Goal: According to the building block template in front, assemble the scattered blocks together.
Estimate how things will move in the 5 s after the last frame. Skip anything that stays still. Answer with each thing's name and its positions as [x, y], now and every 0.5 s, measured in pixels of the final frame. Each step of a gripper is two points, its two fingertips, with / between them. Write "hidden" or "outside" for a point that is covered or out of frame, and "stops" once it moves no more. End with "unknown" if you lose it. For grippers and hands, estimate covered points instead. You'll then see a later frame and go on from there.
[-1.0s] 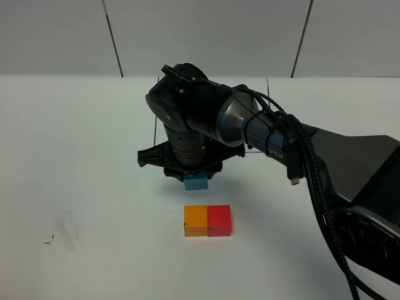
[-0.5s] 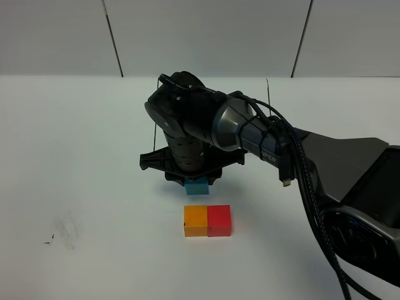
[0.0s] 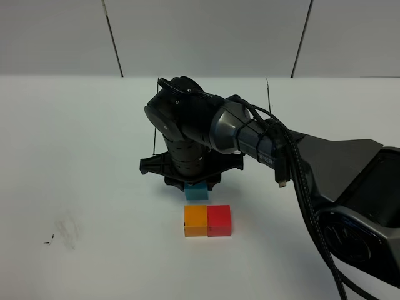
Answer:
blue cube: [196, 186] [196, 191] [196, 195] [196, 197] [196, 199] [196, 201] [196, 201] [195, 202] [193, 202] stops
black robot gripper: [183, 191]/[210, 189] [183, 196]/[210, 195] [183, 199]/[210, 198] [183, 201]/[210, 200] [183, 203]/[210, 203] [183, 205]/[209, 204] [183, 205]/[209, 204] [182, 206]/[208, 206] [180, 208]/[206, 207] [175, 205]/[210, 202] [161, 190]/[214, 185]

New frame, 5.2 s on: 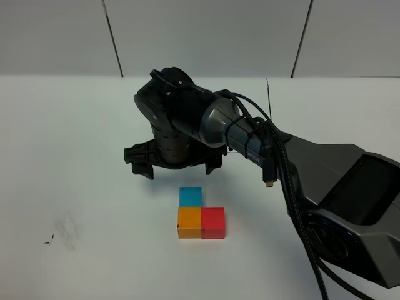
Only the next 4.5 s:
black robot gripper: [151, 179]/[208, 174] [184, 53]/[247, 42] outside outside outside outside outside outside outside outside

